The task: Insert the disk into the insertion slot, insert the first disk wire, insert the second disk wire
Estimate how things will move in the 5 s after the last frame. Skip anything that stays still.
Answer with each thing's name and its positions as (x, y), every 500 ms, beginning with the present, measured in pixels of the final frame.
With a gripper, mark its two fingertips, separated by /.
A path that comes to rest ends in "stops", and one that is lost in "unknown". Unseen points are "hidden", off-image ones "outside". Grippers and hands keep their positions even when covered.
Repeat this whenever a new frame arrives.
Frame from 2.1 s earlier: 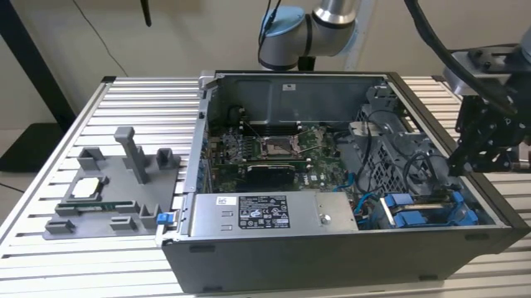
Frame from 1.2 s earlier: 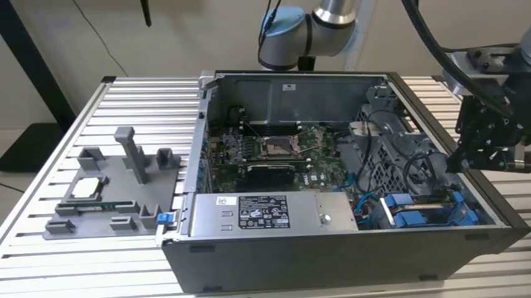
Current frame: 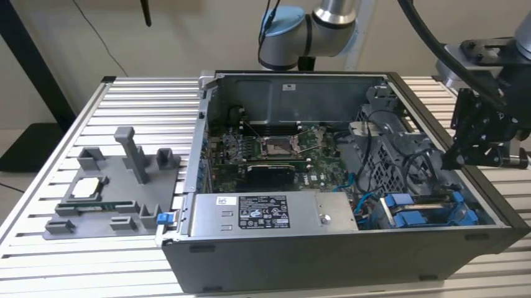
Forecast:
gripper: (450, 164)/(450, 164) (447, 164)/(447, 164) (445, 168)/(445, 168) (442, 170)/(442, 170) (439, 169)/(439, 169) (435, 167)/(435, 167) (428, 167)/(428, 167) (427, 168)/(427, 168) (427, 169)/(427, 169) (426, 170)/(426, 170) (427, 175)/(427, 175)

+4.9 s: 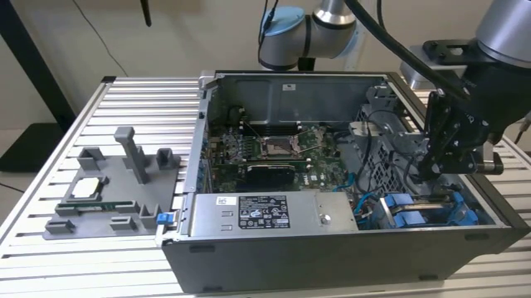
gripper: (426, 174)/(426, 174) (427, 179)/(427, 179) (427, 182)/(427, 182) (428, 184)/(428, 184) (429, 186)/(429, 186) (431, 187)/(431, 187) stops

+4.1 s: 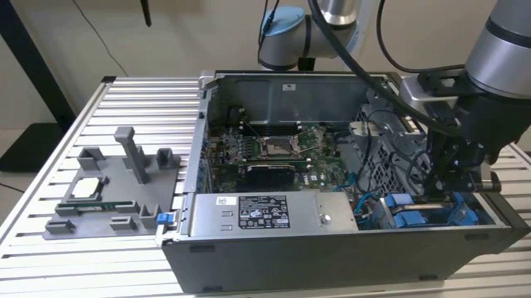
gripper: (432, 189)/(432, 189) (432, 190)/(432, 190) (431, 190)/(431, 190) (430, 190)/(430, 190) (429, 191)/(429, 191) (428, 193)/(428, 193) (421, 166)/(442, 215) (425, 159)/(448, 209) (432, 148)/(458, 198) (437, 141)/(464, 190) (437, 140)/(464, 190)

